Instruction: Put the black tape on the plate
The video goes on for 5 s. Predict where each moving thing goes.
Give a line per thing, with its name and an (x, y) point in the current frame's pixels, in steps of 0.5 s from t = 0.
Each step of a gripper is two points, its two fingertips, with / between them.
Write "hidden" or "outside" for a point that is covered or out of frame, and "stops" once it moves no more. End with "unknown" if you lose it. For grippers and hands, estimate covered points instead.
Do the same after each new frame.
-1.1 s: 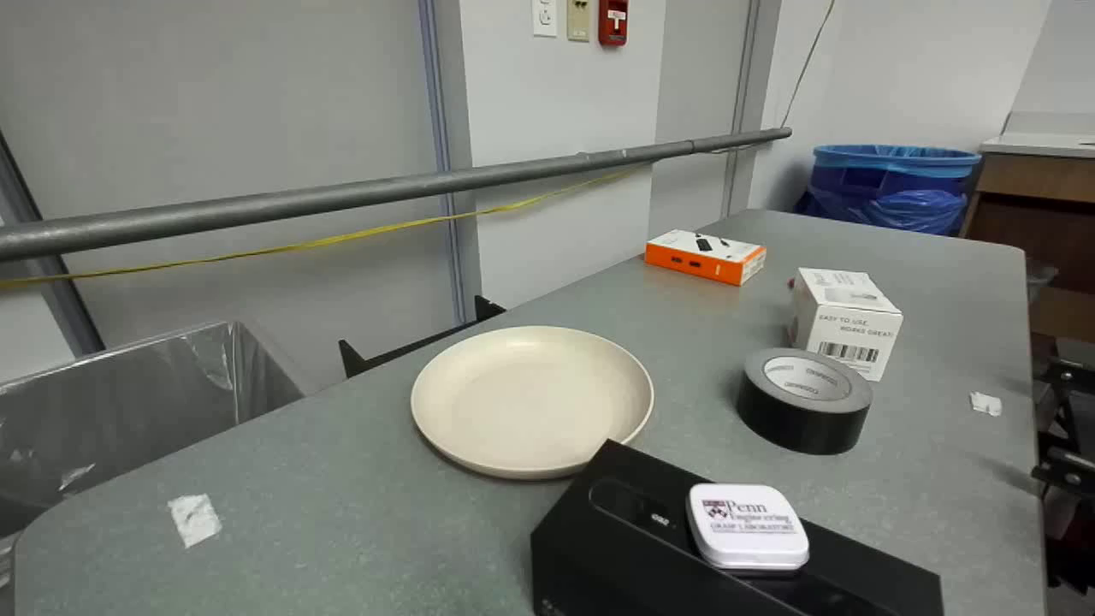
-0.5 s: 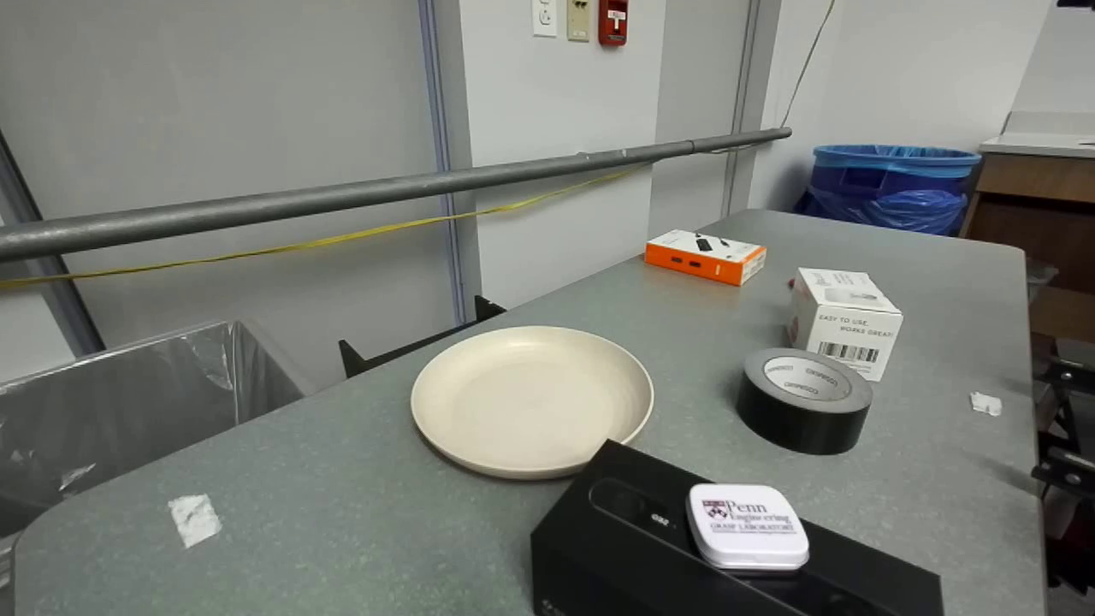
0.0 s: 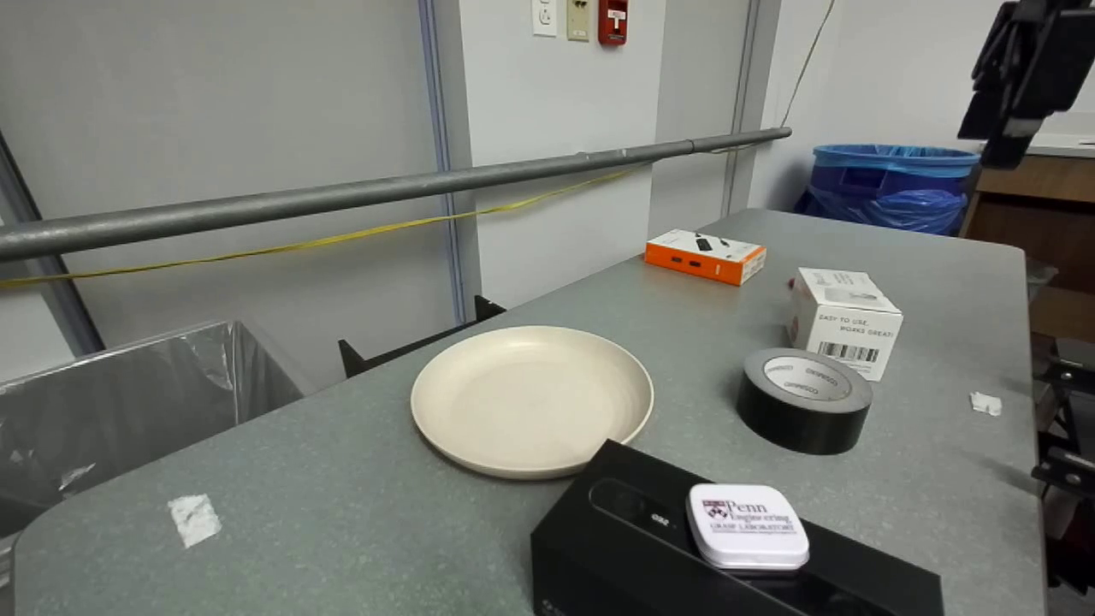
black tape roll: (804, 400) (804, 400) (804, 400) (804, 400) (804, 400) (804, 400) (804, 400) (804, 400) (799, 399) (792, 395) (761, 370)
gripper: (973, 133)/(997, 161) (941, 193)/(967, 233) (941, 191)/(966, 231) (941, 204)/(966, 245) (907, 264)/(926, 311) (874, 294)/(883, 341) (866, 298)/(874, 345) (830, 320)/(831, 365) (801, 356)/(800, 397) (786, 366)/(784, 380) (766, 342)/(762, 352)

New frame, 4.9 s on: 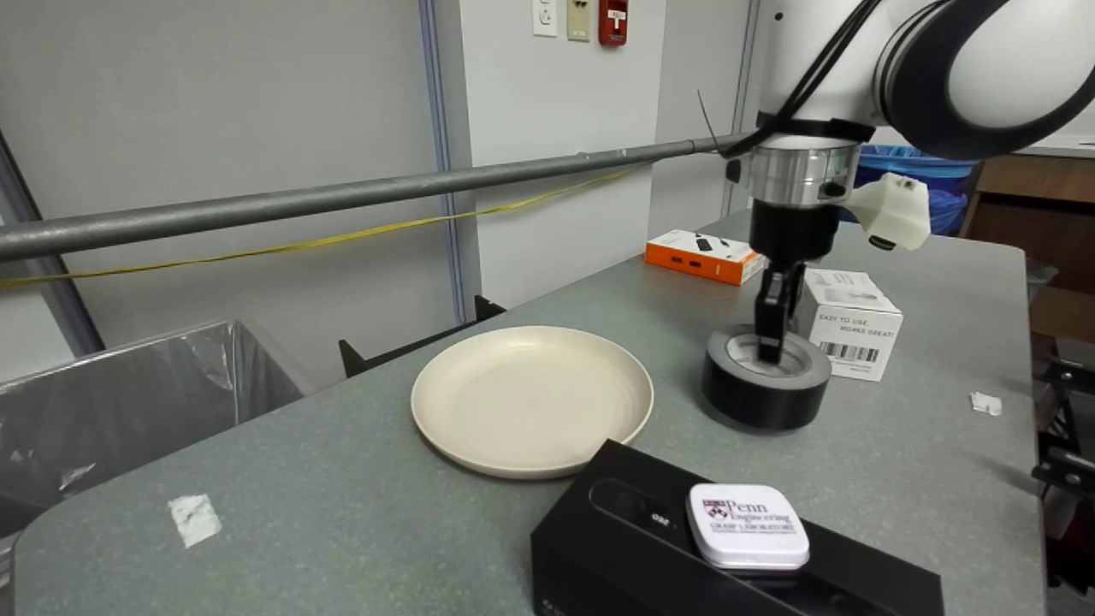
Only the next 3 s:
black tape roll: (765, 376) (734, 328) (734, 326) (689, 324) (603, 329) (549, 368) (534, 379)
gripper: (772, 349)/(768, 359) (740, 299)/(735, 308) (742, 300)/(737, 310) (717, 304)/(710, 313) (625, 305)/(615, 313) (578, 352)/(567, 359) (564, 320)/(526, 336)

